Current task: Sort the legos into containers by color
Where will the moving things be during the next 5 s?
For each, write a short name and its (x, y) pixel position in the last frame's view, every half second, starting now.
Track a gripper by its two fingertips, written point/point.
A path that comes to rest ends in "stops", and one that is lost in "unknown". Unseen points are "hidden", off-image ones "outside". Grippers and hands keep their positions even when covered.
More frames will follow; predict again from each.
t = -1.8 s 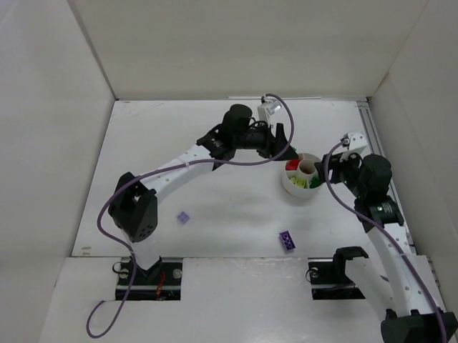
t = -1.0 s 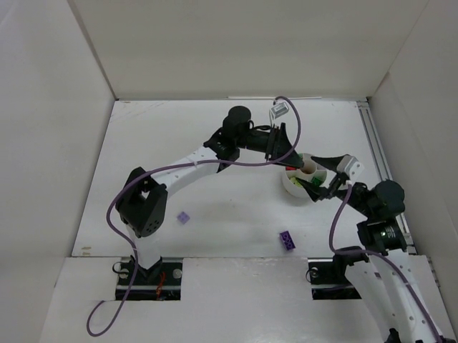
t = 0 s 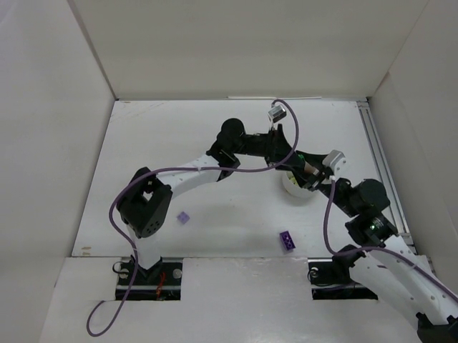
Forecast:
green lego brick: (301, 157) (306, 153) hidden hidden hidden hidden hidden (313, 183) stops
robot's left gripper: (304, 167)/(304, 164) (292, 162)/(295, 157) (244, 145)/(262, 139) (213, 146)/(235, 139) (210, 153)/(233, 146) (205, 161)/(228, 153) (188, 200)/(210, 185) (183, 215)/(203, 197) (181, 216)/(202, 198) (180, 217)/(202, 201) (175, 216)/(196, 201)
robot's right gripper: (287, 159)/(296, 150) (293, 153)/(302, 148) (313, 155)/(322, 154) (316, 166)/(325, 166) (312, 166)/(321, 166) (307, 166)/(323, 164) (284, 181)/(305, 171) (272, 228)/(292, 218) (282, 238)/(289, 235) (278, 189)/(287, 186) (318, 148)/(327, 148)

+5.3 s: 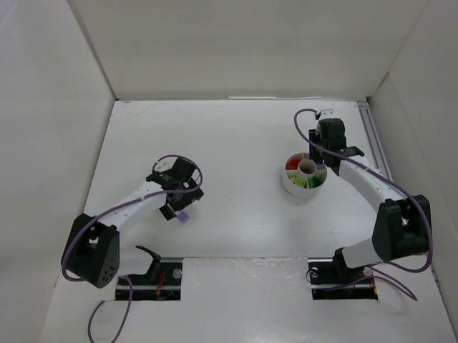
light purple square lego: (183, 217) (183, 217) (183, 217) (183, 217) (183, 217) (183, 217) (183, 217) (183, 217) (190, 208) (213, 166) (225, 148)
robot's left gripper: (175, 214)/(197, 199) (175, 214)/(197, 200) (176, 214)/(197, 199) (176, 213)/(197, 198) (176, 213)/(197, 198) (176, 213)/(197, 197) (175, 219)/(193, 204) (178, 220)/(186, 212) (186, 212)/(192, 208) (208, 157)/(213, 153) (222, 146)/(224, 141)
robot's right gripper: (313, 150)/(322, 150) (310, 149)/(324, 148) (312, 151)/(326, 150) (313, 154)/(321, 153) (309, 158)/(318, 157) (314, 154)/(325, 152) (317, 154)/(329, 152) (317, 155)/(328, 153) (310, 158)/(322, 154) (277, 172)/(287, 155) (233, 167)/(245, 152)

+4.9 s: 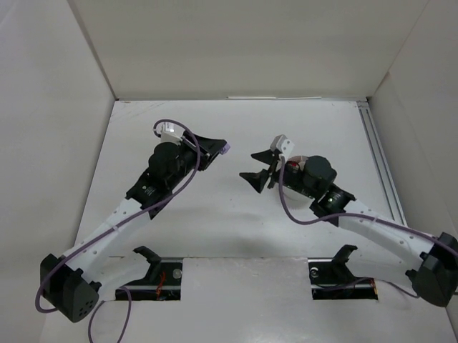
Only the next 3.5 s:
light purple square lego: (225, 149) (227, 145) (226, 143) (257, 132) hidden hidden hidden (315, 166)
robot's left gripper: (220, 146)/(223, 141) (222, 145)/(225, 140) (220, 145)/(223, 139) (215, 149)/(226, 131) (196, 145)/(217, 132) (191, 146)/(212, 133) (194, 148)/(215, 135) (196, 149)/(217, 137)
robot's right gripper: (240, 172)/(251, 155) (224, 150)/(238, 136) (219, 146)/(223, 142) (248, 135)/(253, 132) (320, 154)/(326, 153) (315, 165)/(320, 165) (312, 165)/(322, 164) (313, 158)/(333, 156)

